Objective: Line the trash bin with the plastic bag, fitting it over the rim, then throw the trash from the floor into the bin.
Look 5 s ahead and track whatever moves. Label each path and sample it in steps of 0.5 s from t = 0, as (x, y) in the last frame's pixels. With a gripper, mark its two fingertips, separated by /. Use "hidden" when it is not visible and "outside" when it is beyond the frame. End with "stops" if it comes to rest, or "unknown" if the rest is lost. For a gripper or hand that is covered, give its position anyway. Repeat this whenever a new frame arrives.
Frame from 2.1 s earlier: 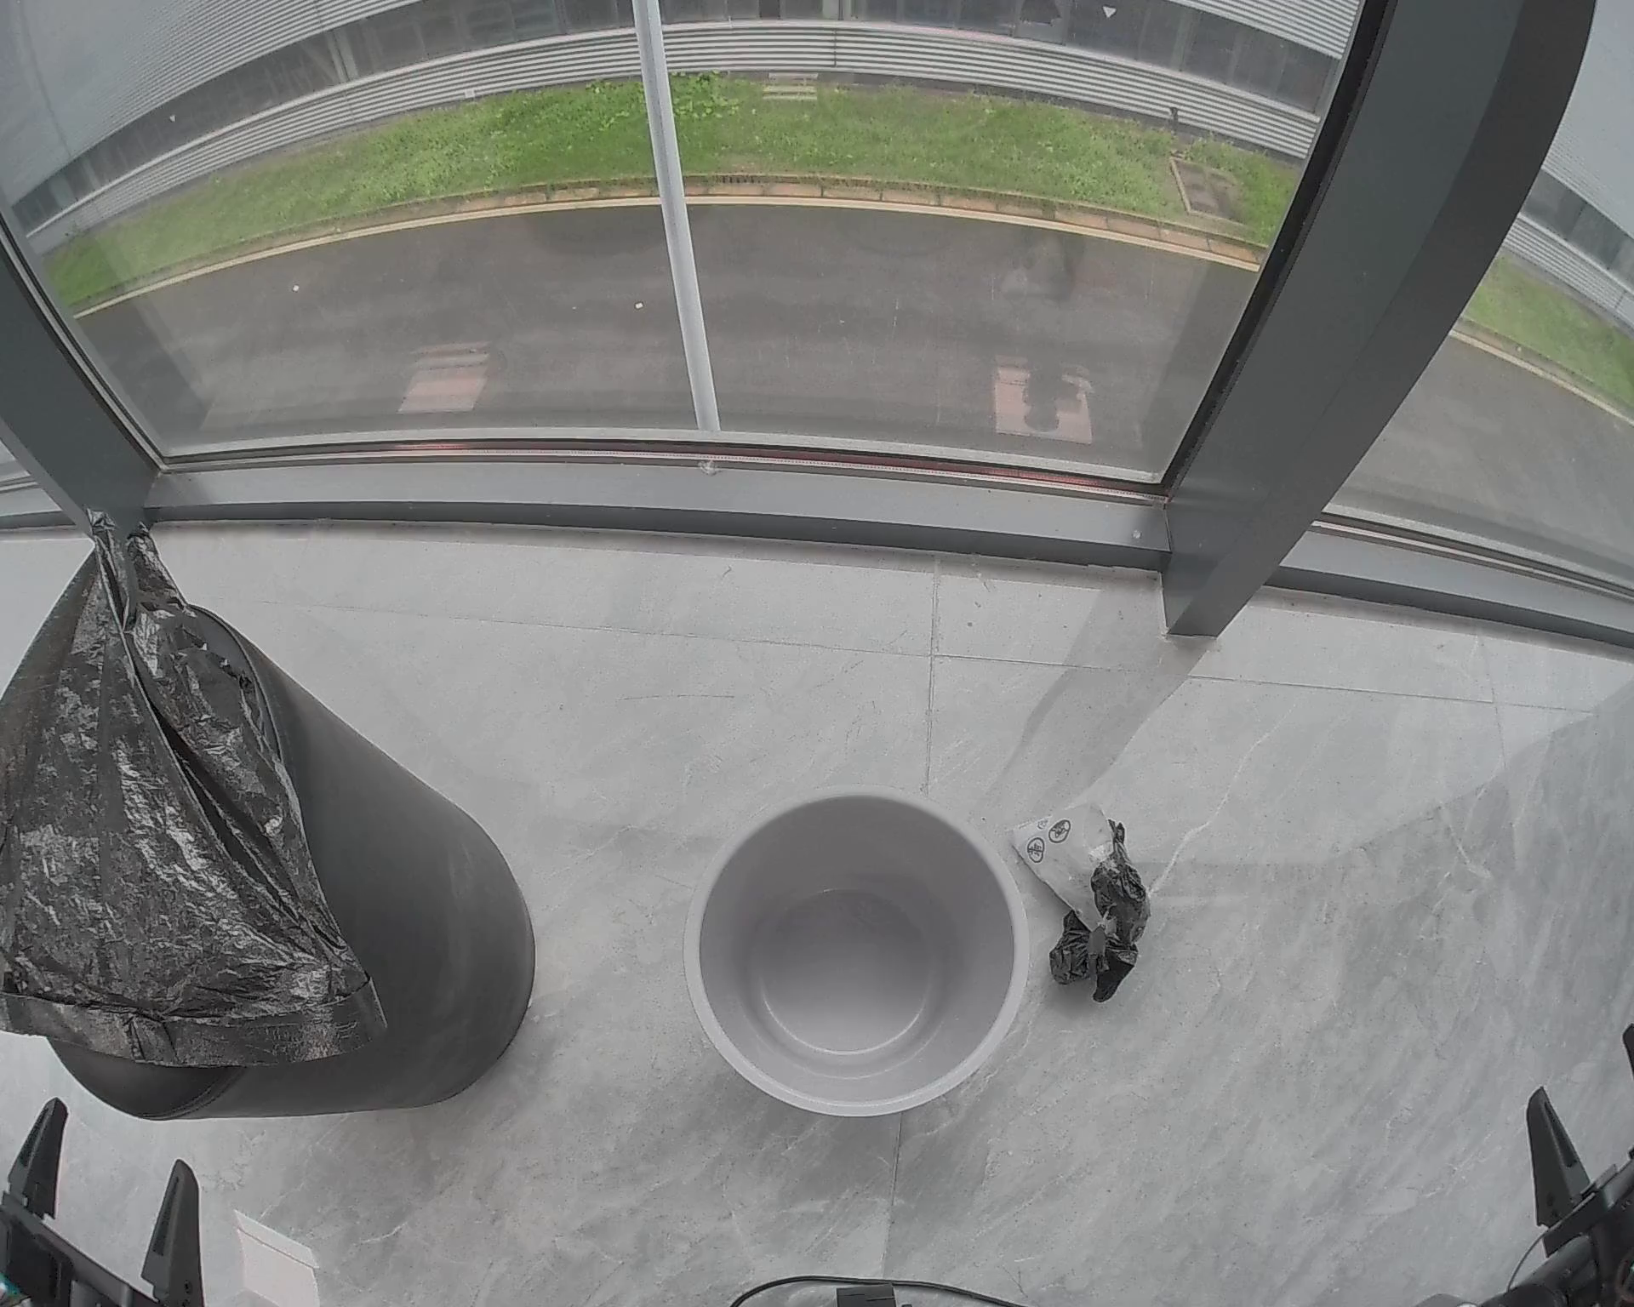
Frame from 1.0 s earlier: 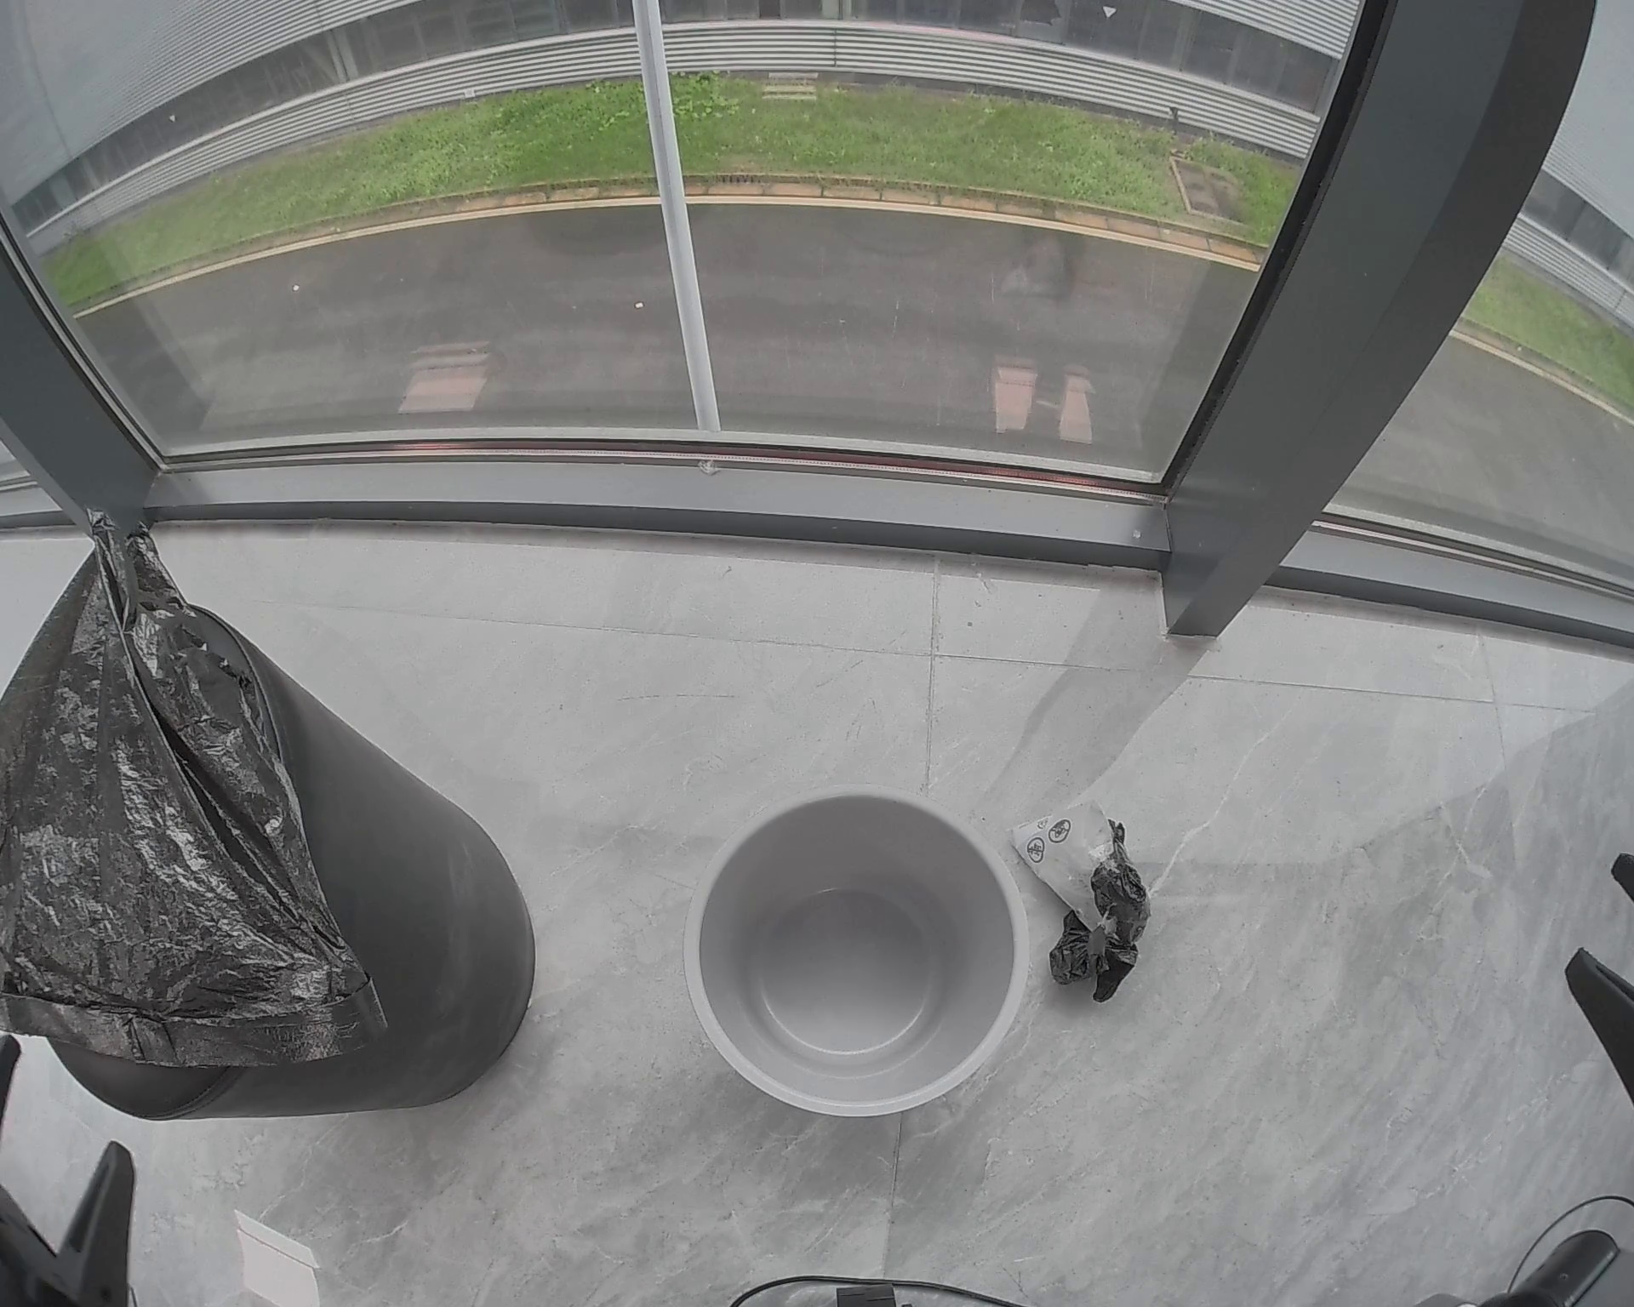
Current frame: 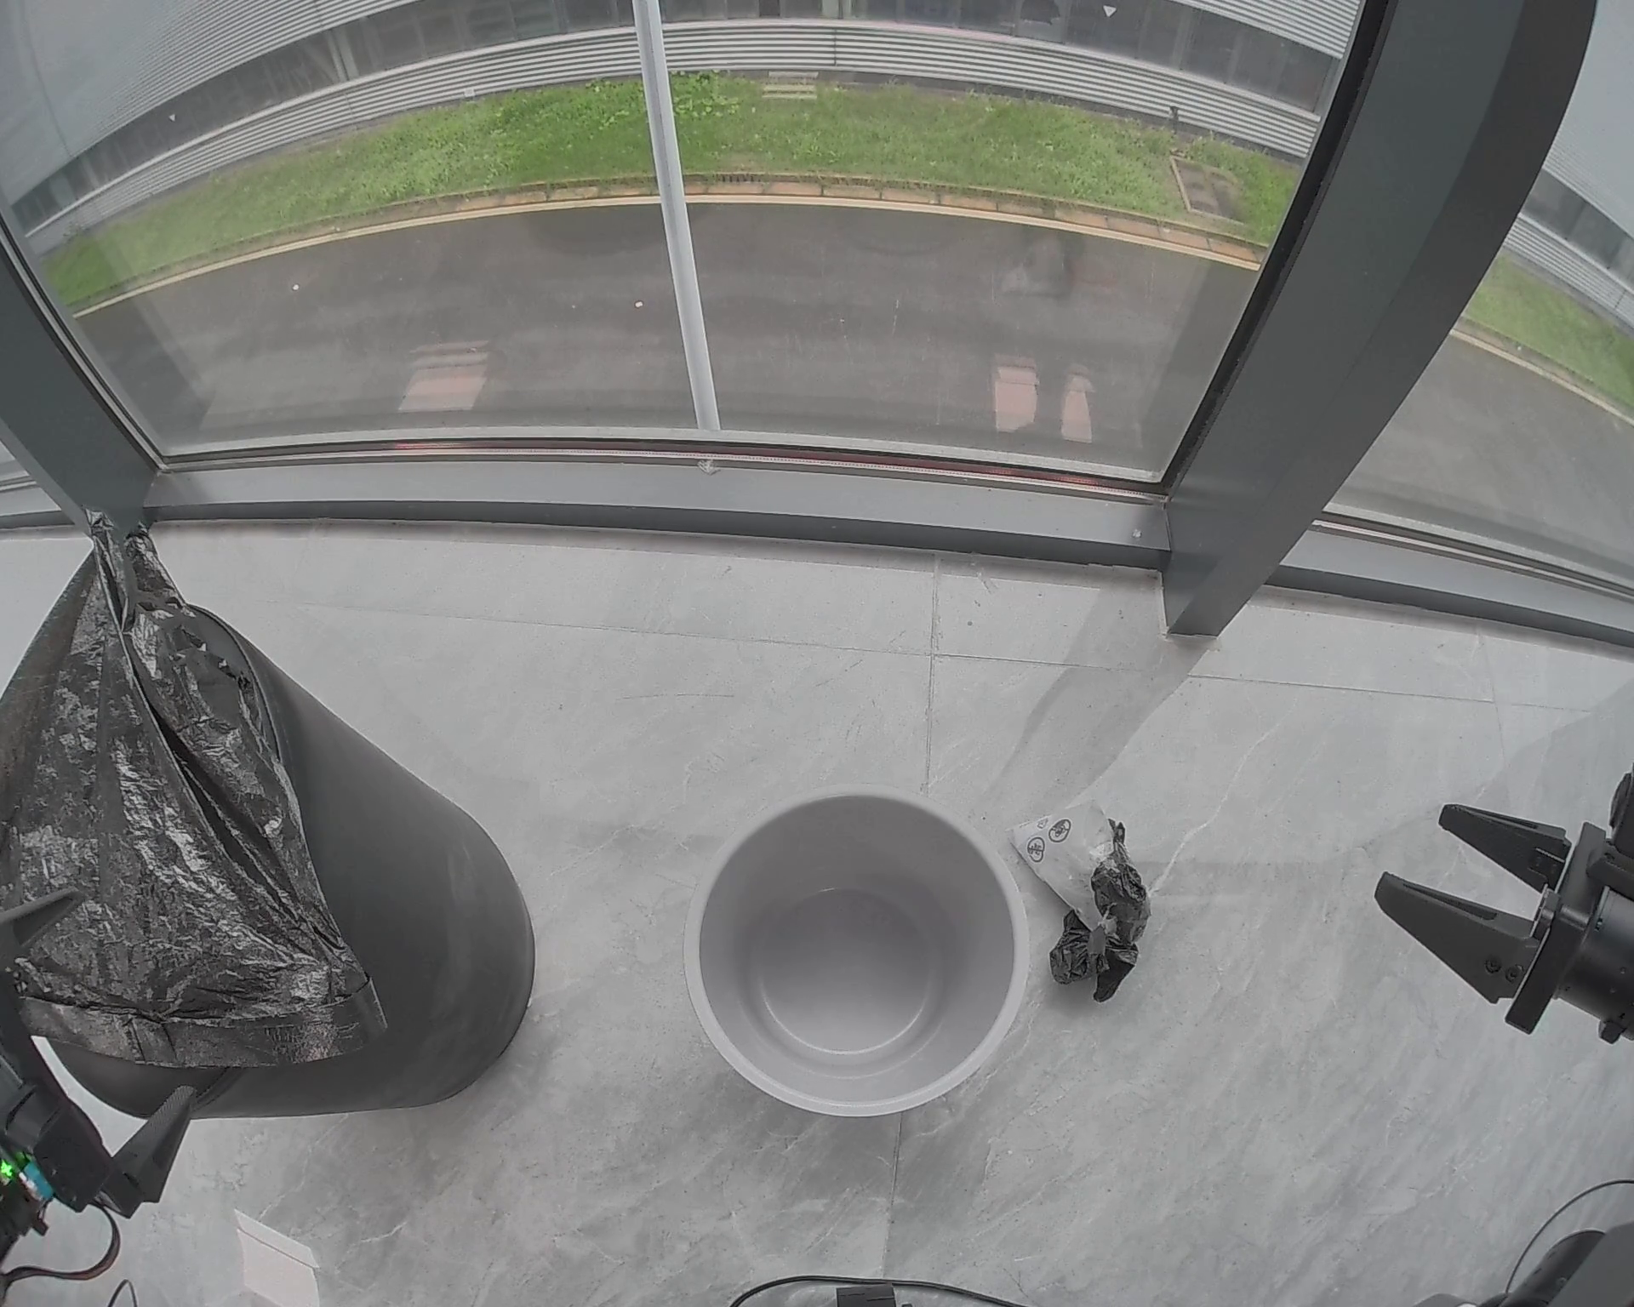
black plastic bag: (158, 850) (158, 850) (158, 850) (158, 850) (158, 850) (160, 846) (153, 832) (155, 810) (199, 760) (324, 715) (582, 682)
robot's left gripper: (93, 905)/(194, 1091) (234, 944)/(324, 1137) (276, 960)/(364, 1144) (273, 920)/(372, 1092) (261, 882)/(359, 1049) (263, 871)/(363, 1037) (340, 918)/(344, 925) (329, 890)/(335, 897) (354, 689)/(361, 691) (508, 542)/(512, 537) (603, 554)/(600, 541)
robot's right gripper: (1393, 882)/(1450, 816) (1368, 893)/(1430, 831) (1364, 886)/(1427, 827) (1364, 888)/(1427, 828) (1365, 887)/(1428, 828) (1367, 884)/(1430, 825) (1376, 869)/(1439, 816) (1381, 865)/(1443, 811) (1392, 821)/(1452, 769) (1360, 775)/(1406, 736) (1315, 722)/(1375, 699)

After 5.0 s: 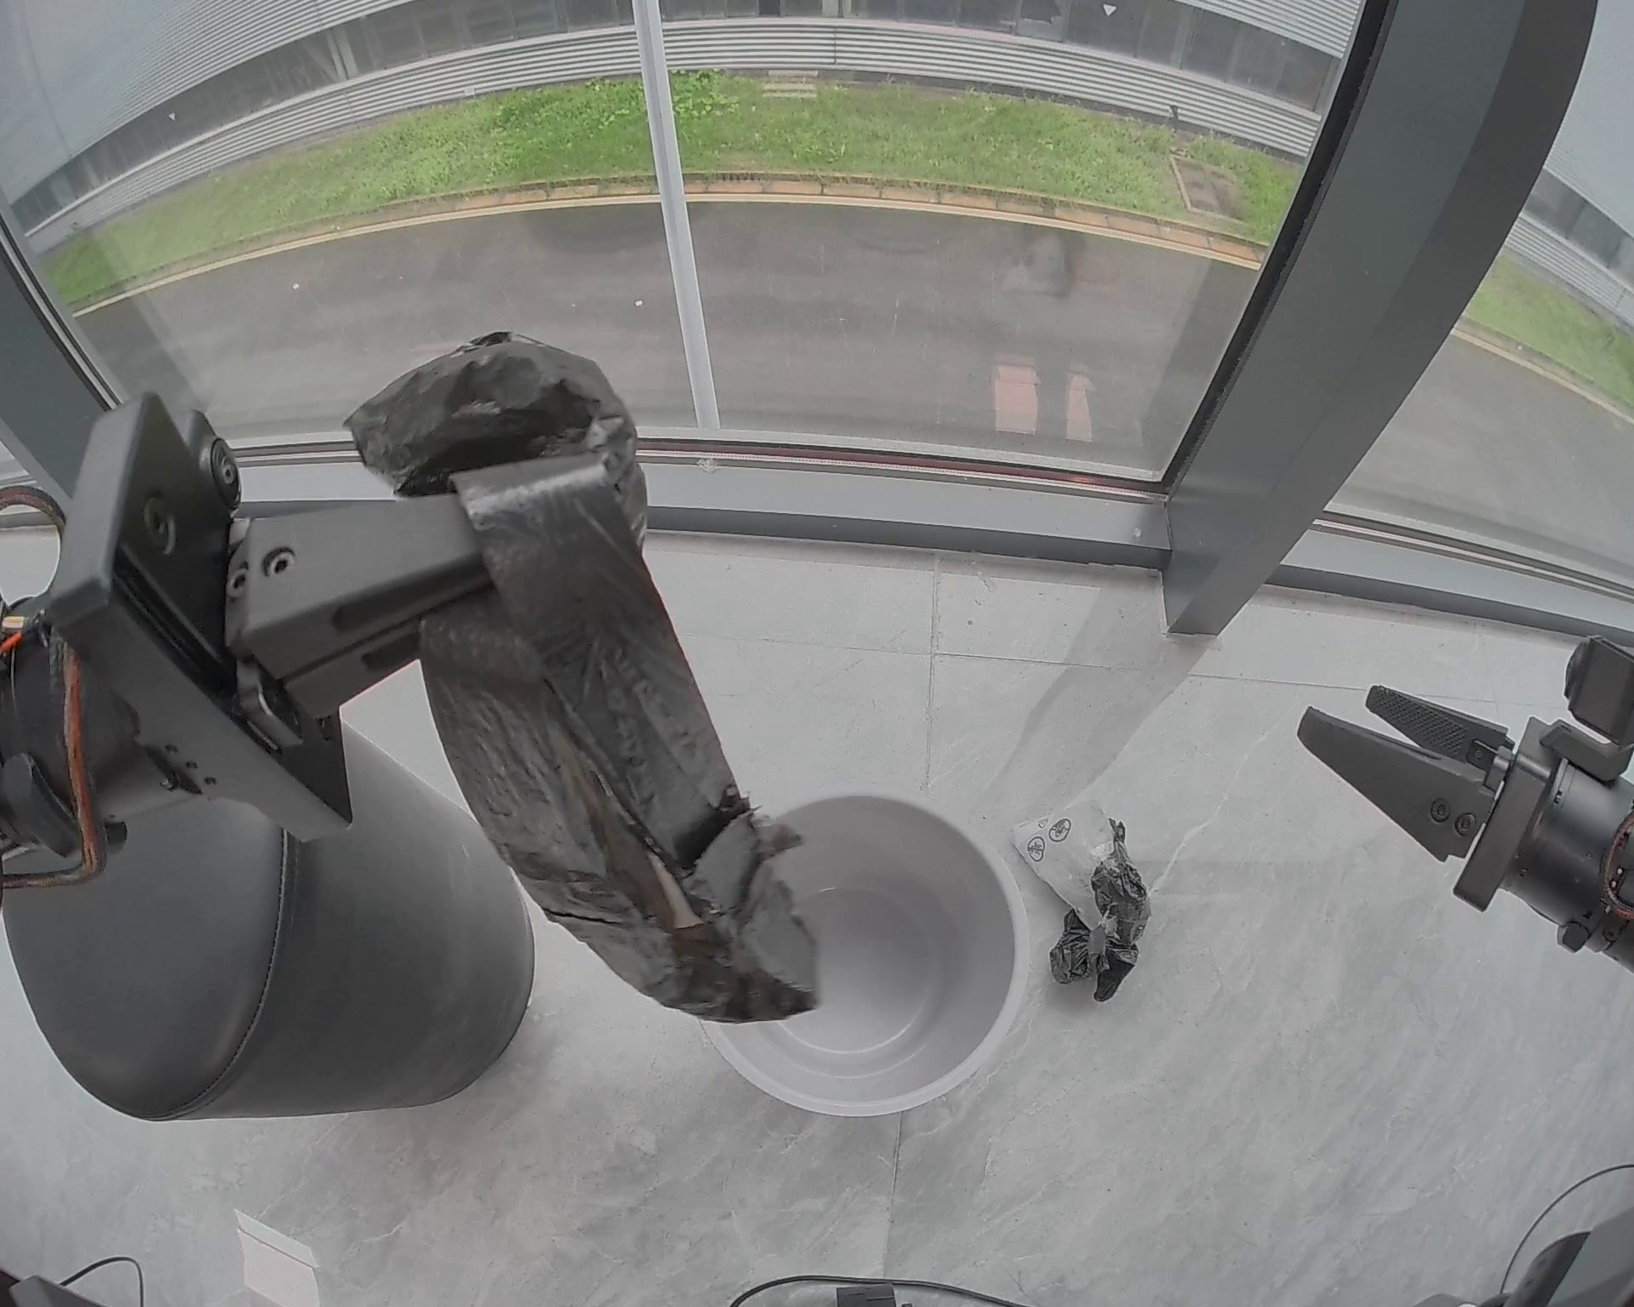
black plastic bag: (582, 682) (608, 669) (635, 635) (651, 611) (652, 600) (653, 589) (646, 576) (646, 581) (662, 641) (689, 726) (770, 835)
robot's left gripper: (603, 554)/(600, 541) (589, 514)/(583, 498) (596, 506)/(589, 490) (548, 528)/(537, 513) (545, 516)/(534, 500) (543, 528)/(532, 512) (543, 533)/(532, 518) (546, 551)/(535, 536) (547, 569)/(536, 555) (543, 640)/(537, 630) (591, 722)/(588, 714)
robot's right gripper: (1315, 722)/(1375, 699) (1034, 879)/(1149, 803) (825, 1009)/(983, 916) (733, 1070)/(896, 976) (708, 1135)/(869, 1030) (685, 997)/(852, 920) (651, 945)/(822, 882) (699, 913)/(761, 890) (735, 941)/(742, 938) (856, 999)/(862, 994) (970, 1027)/(973, 1022)

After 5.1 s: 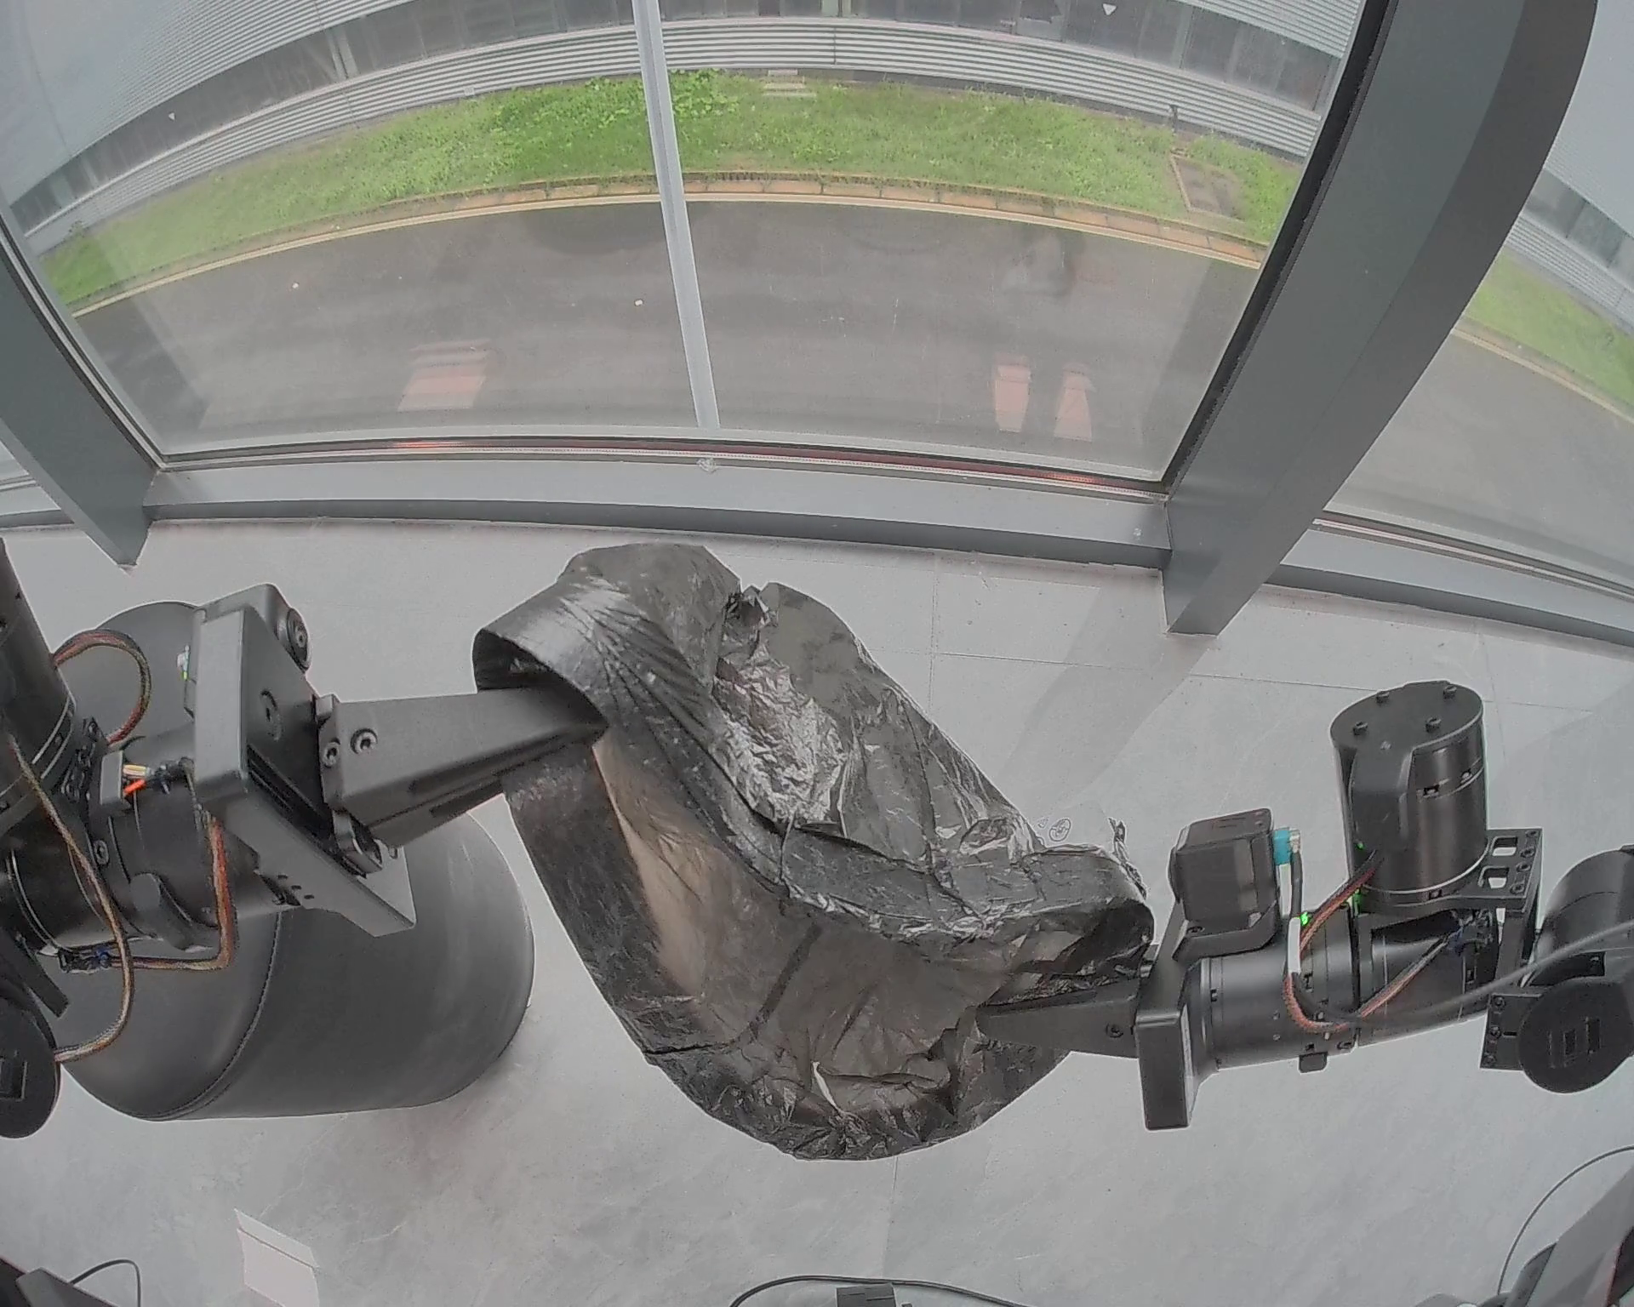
black plastic bag: (789, 858) (837, 932) (842, 946) (846, 961) (850, 975) (842, 952) (838, 942) (833, 931) (844, 941) (859, 961) (864, 980)
robot's left gripper: (608, 738)/(606, 730) (644, 827)/(642, 820) (677, 890)/(677, 884) (700, 909)/(701, 904) (706, 893)/(706, 887) (721, 858)/(721, 852) (715, 842)/(715, 836) (728, 848)/(728, 843) (739, 880)/(739, 876) (722, 938)/(723, 934) (706, 951)/(706, 946)
robot's right gripper: (985, 1021)/(988, 1017) (1021, 1077)/(1022, 1073) (1077, 1153)/(1077, 1149) (1048, 1140)/(1048, 1137) (976, 1088)/(977, 1086) (938, 1068)/(940, 1067) (930, 1026)/(932, 1025) (925, 1005)/(928, 1004) (934, 1010)/(937, 1010) (982, 1033)/(985, 1032) (1011, 1061)/(1014, 1060)

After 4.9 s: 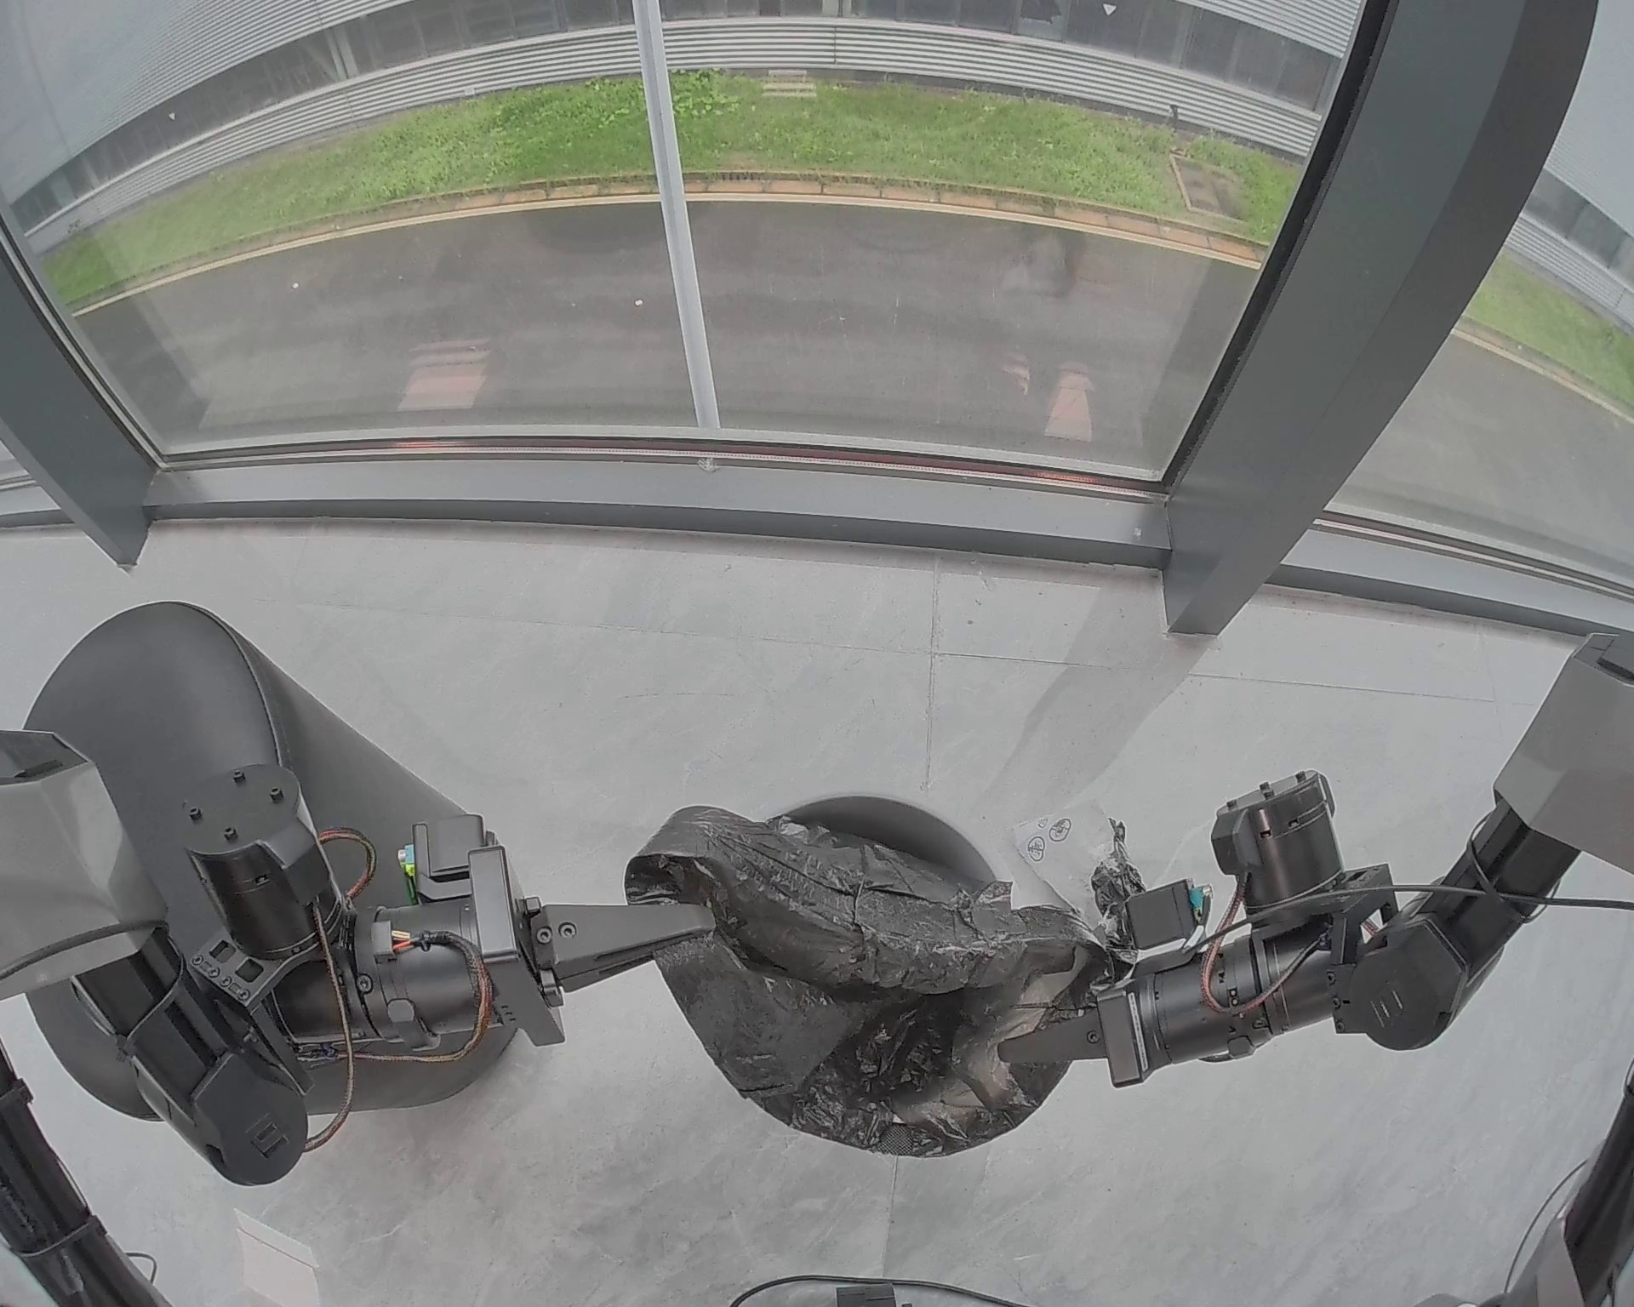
black plastic bag: (863, 975) (869, 997) (863, 999) (832, 990) (832, 990) (832, 990) (832, 990) (834, 993) (839, 992) (842, 985) (840, 957)
robot's left gripper: (709, 937)/(709, 933) (701, 991)/(701, 988) (700, 996)/(701, 992) (701, 996)/(701, 992) (704, 996)/(704, 992) (707, 999)/(707, 996) (706, 1000)/(707, 996) (706, 1000)/(707, 996) (716, 1004)/(716, 1001) (707, 953)/(709, 952) (658, 867)/(664, 867)
robot's right gripper: (1006, 1052)/(1009, 1051) (1024, 1091)/(1026, 1089) (1032, 1104)/(1044, 1092) (1031, 1054)/(1090, 996) (923, 938)/(1017, 865) (916, 1014)/(1009, 912) (897, 1020)/(995, 917) (886, 982)/(952, 920) (932, 930)/(936, 926) (948, 908)/(953, 904) (961, 886)/(965, 882)

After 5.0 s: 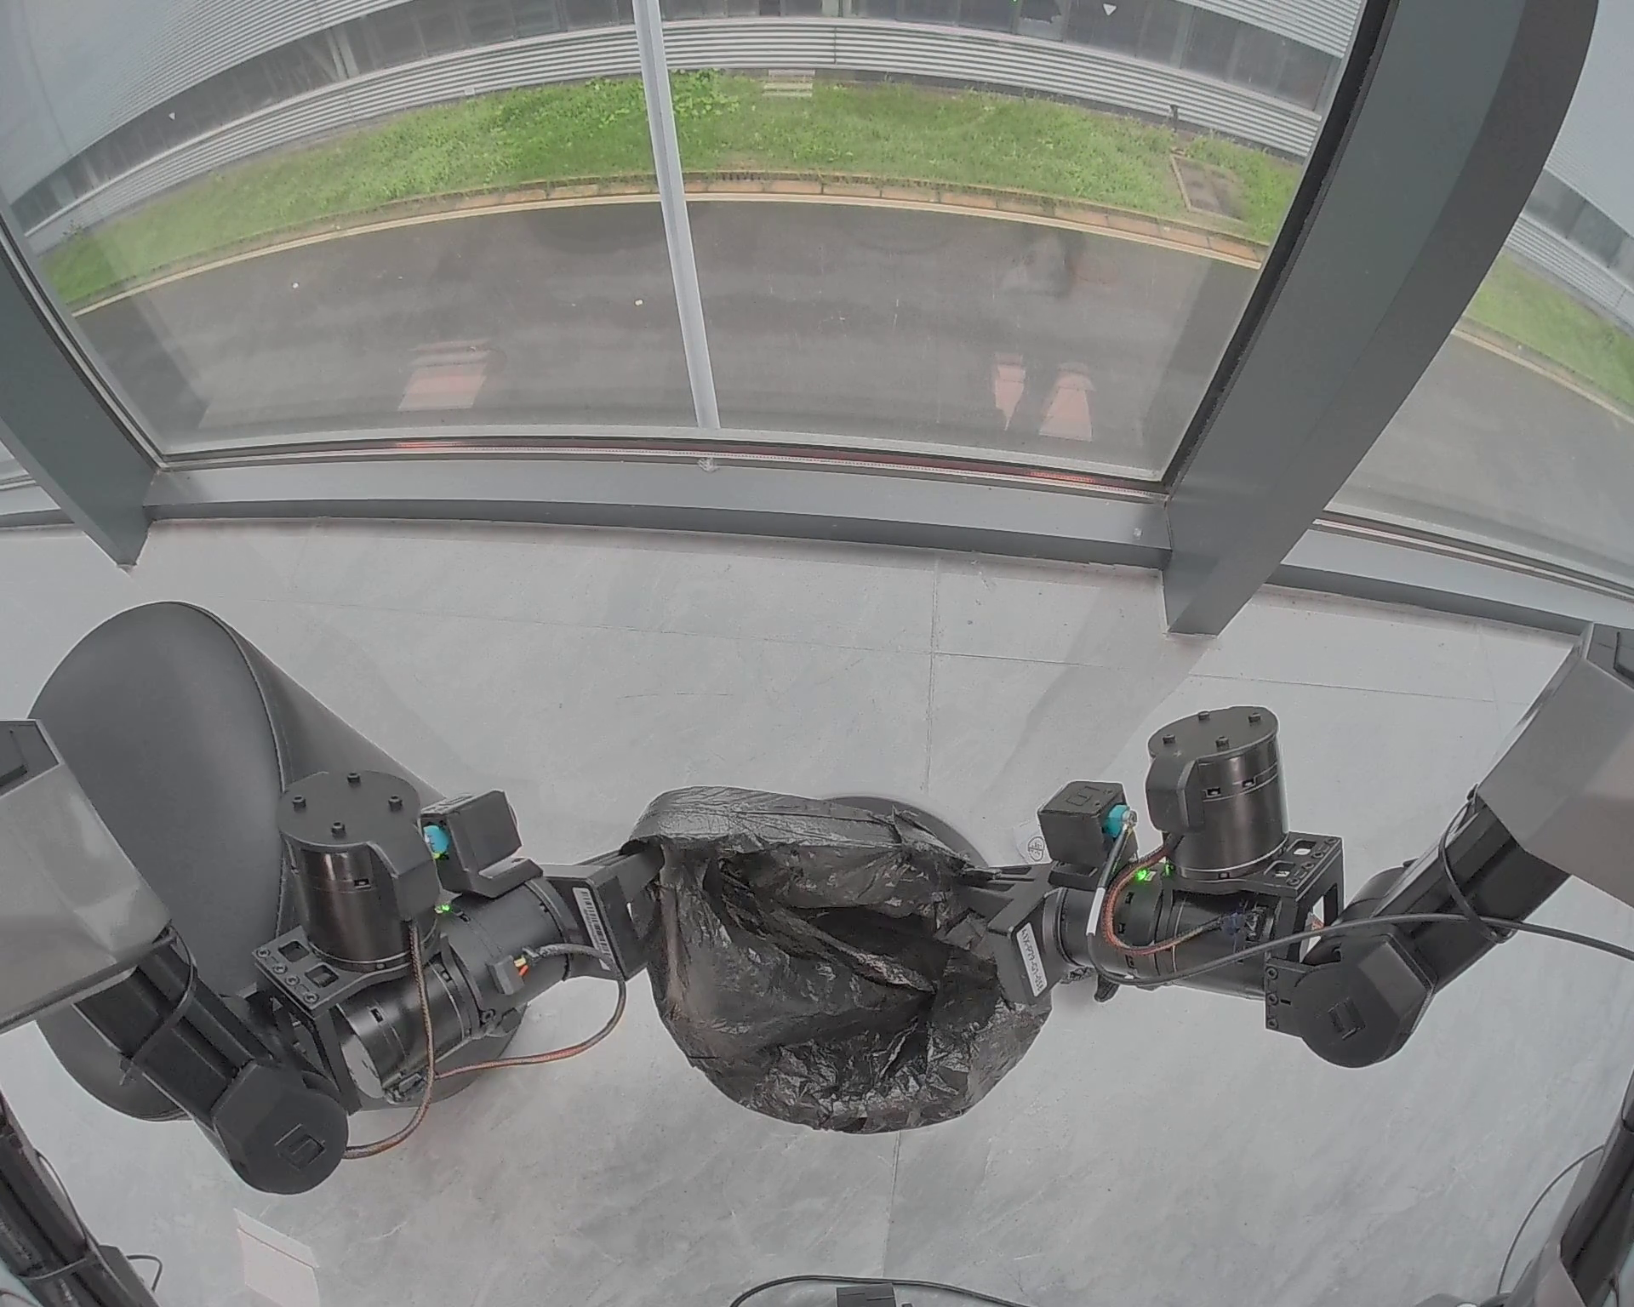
robot's left gripper: (658, 867)/(664, 867) (710, 958)/(716, 960) (682, 941)/(688, 943) (684, 906)/(690, 908) (676, 870)/(681, 871) (684, 868)/(689, 869) (645, 857)/(732, 879) (621, 859)/(736, 884) (614, 869)/(731, 897) (648, 886)/(768, 922) (657, 892)/(776, 932)
robot's right gripper: (961, 886)/(965, 882) (989, 864)/(994, 861) (1008, 845)/(1013, 842) (999, 812)/(1004, 810) (982, 796)/(986, 793) (986, 782)/(990, 780) (935, 797)/(1042, 747) (938, 790)/(1050, 740) (899, 817)/(1015, 759) (921, 833)/(1030, 786) (929, 850)/(1035, 804)

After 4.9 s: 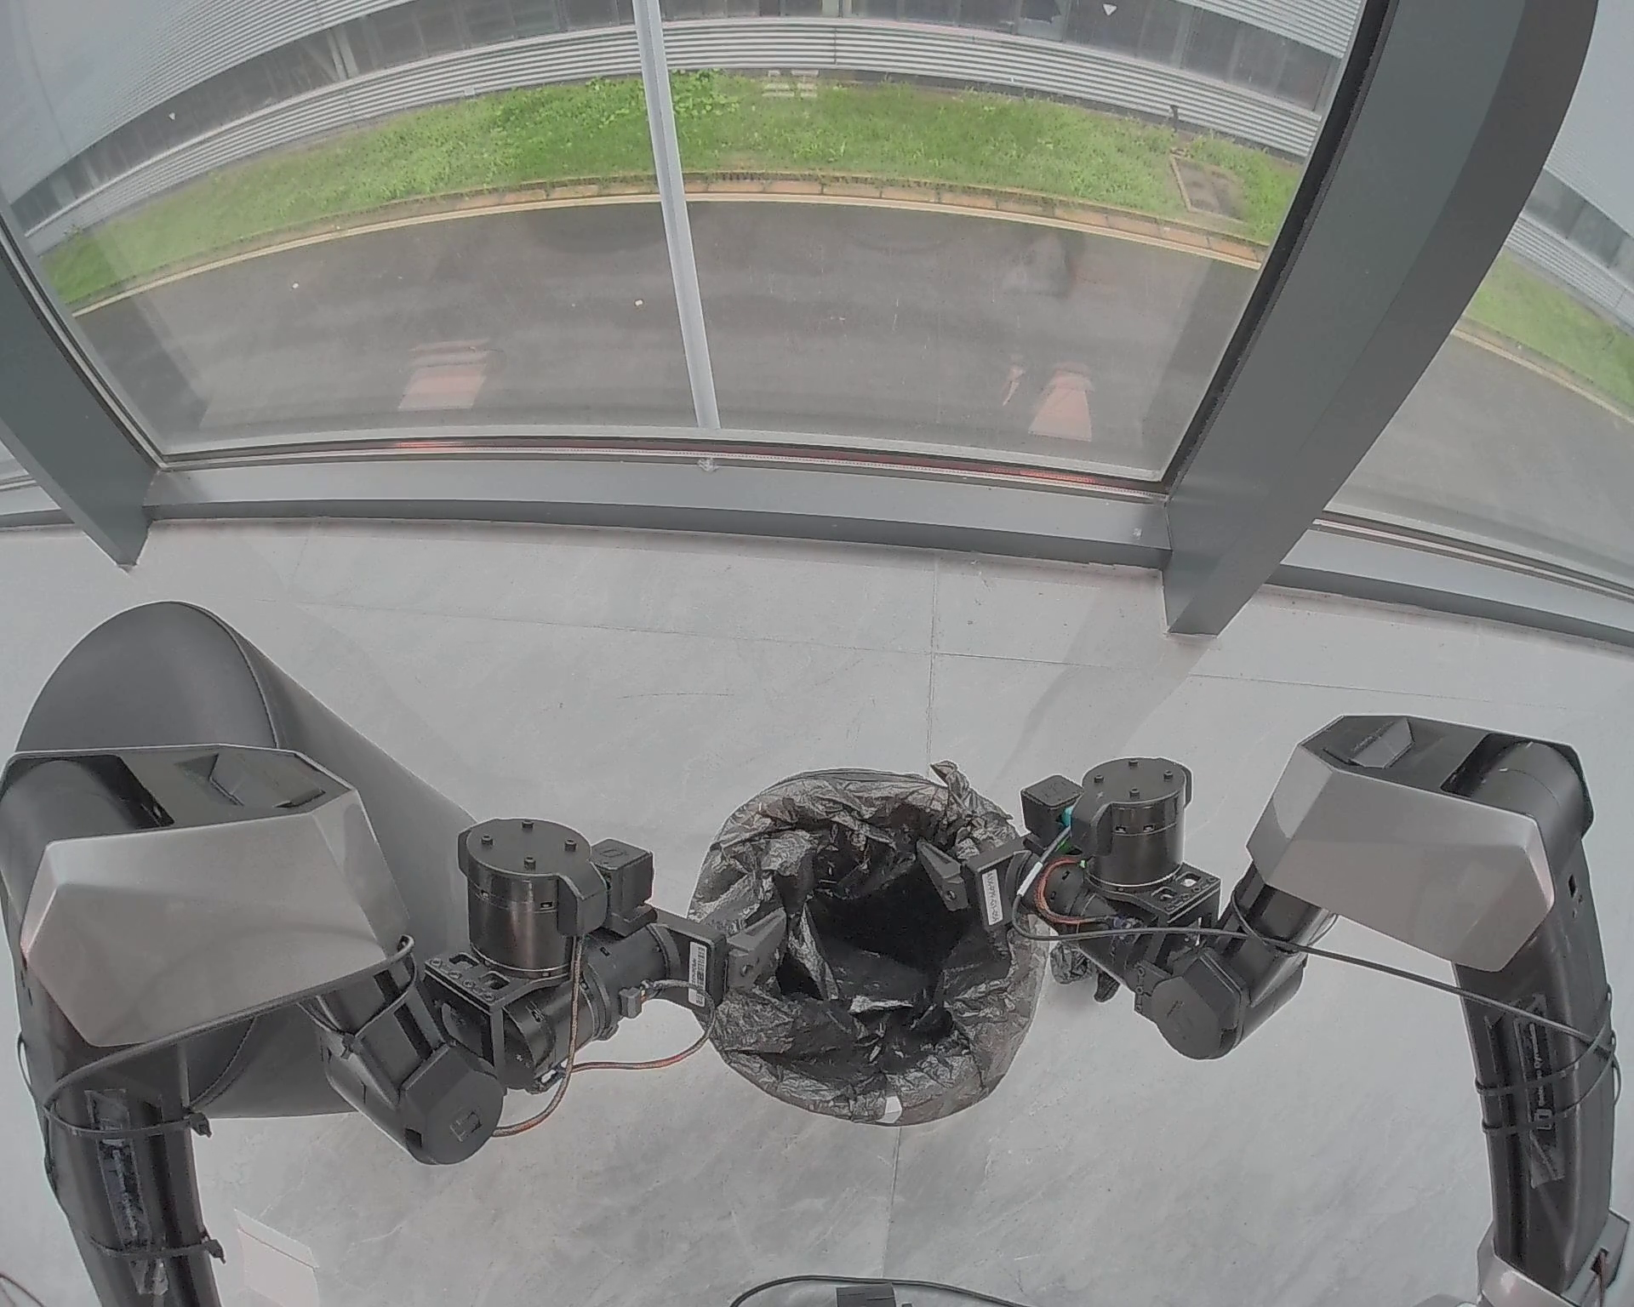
robot's left gripper: (658, 889)/(778, 930) (655, 913)/(769, 950) (658, 936)/(769, 975) (661, 923)/(780, 955) (738, 932)/(866, 950) (787, 883)/(895, 864) (766, 891)/(870, 887) (769, 911)/(874, 910) (838, 884)/(963, 887) (642, 778)/(765, 761) (617, 787)/(734, 771)
robot's right gripper: (929, 848)/(1035, 802) (930, 854)/(1036, 808) (931, 857)/(1037, 811) (928, 889)/(1038, 836) (930, 884)/(1048, 829) (945, 859)/(1063, 811) (965, 844)/(1081, 802) (969, 848)/(1084, 806) (988, 850)/(1103, 811) (1116, 802)/(1221, 788) (1085, 747)/(1182, 752)

